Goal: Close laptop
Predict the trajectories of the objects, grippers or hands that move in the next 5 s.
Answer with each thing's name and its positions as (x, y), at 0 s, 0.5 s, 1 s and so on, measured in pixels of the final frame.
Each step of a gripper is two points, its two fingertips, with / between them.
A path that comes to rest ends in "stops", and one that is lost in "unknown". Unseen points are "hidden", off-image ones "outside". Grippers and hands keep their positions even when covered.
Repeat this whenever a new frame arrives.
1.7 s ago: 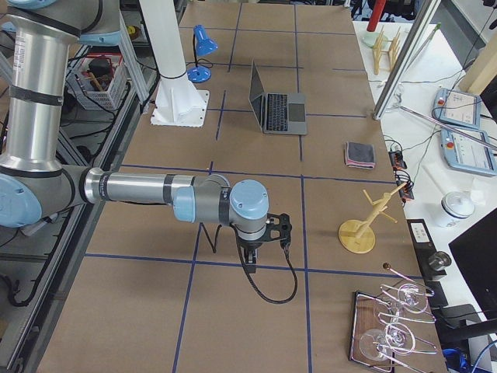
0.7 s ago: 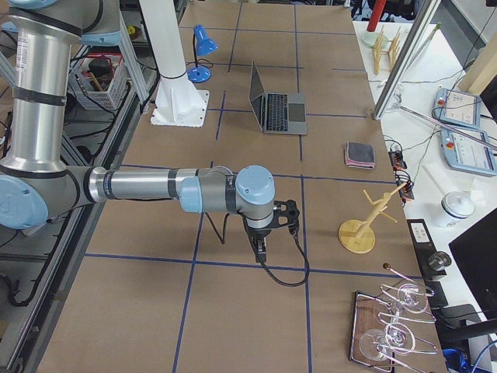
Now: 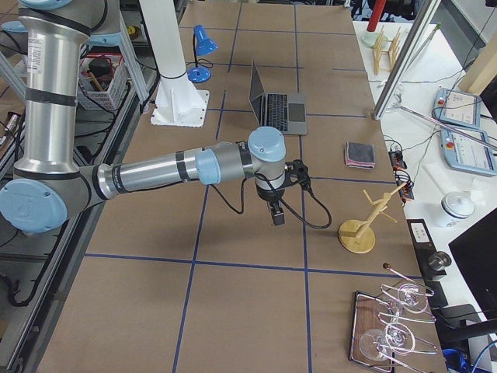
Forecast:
robot's left gripper: outside (285, 2)/(279, 7) (282, 13)/(277, 17) (279, 22)/(275, 25) (273, 34)/(270, 37) (262, 50)/(258, 52) (253, 63)/(248, 65) (244, 73)/(241, 73) (241, 76)/(241, 76) (242, 76)/(242, 76) (247, 74)/(247, 74)
robot's right gripper: (268, 198)/(277, 222) (264, 182)/(274, 205) (263, 167)/(270, 189) (260, 153)/(266, 174) (251, 139)/(254, 159) (235, 128)/(239, 146) (229, 113)/(232, 129) (232, 106)/(234, 115) (240, 101)/(240, 101) (243, 99)/(243, 99) (250, 99)/(250, 99)

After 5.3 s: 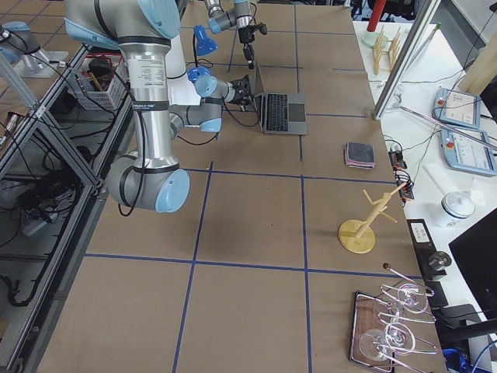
robot's left gripper: (251, 72)/(251, 72) (259, 72)/(259, 72) (265, 71)/(265, 71) (269, 73)/(269, 73) (273, 77)/(273, 77) (279, 81)/(279, 81) (283, 91)/(283, 91) (285, 94)/(285, 94) (284, 89)/(284, 92) (279, 69)/(281, 76) (274, 42)/(272, 51)
robot's right gripper: (253, 100)/(253, 100) (257, 102)/(257, 102) (263, 100)/(263, 100) (270, 103)/(270, 103) (278, 107)/(278, 107) (284, 111)/(284, 111) (289, 121)/(289, 121) (287, 128)/(287, 130) (283, 121)/(282, 134) (280, 124)/(281, 137) (279, 140)/(285, 155)

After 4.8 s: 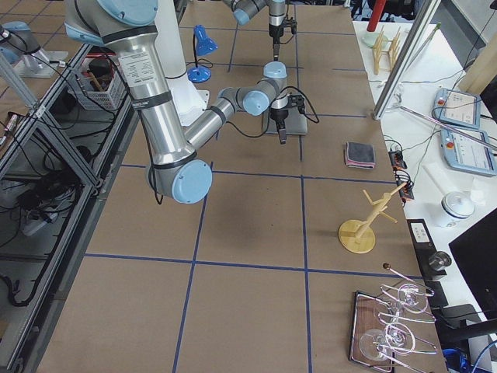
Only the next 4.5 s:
robot's left gripper: (275, 55)/(275, 63) (276, 25)/(272, 33) outside/(276, 6) outside outside outside/(265, 1) outside/(261, 2) stops
robot's right gripper: (279, 130)/(282, 144) (279, 159)/(288, 176) (267, 205)/(278, 227) (255, 227)/(259, 253) stops

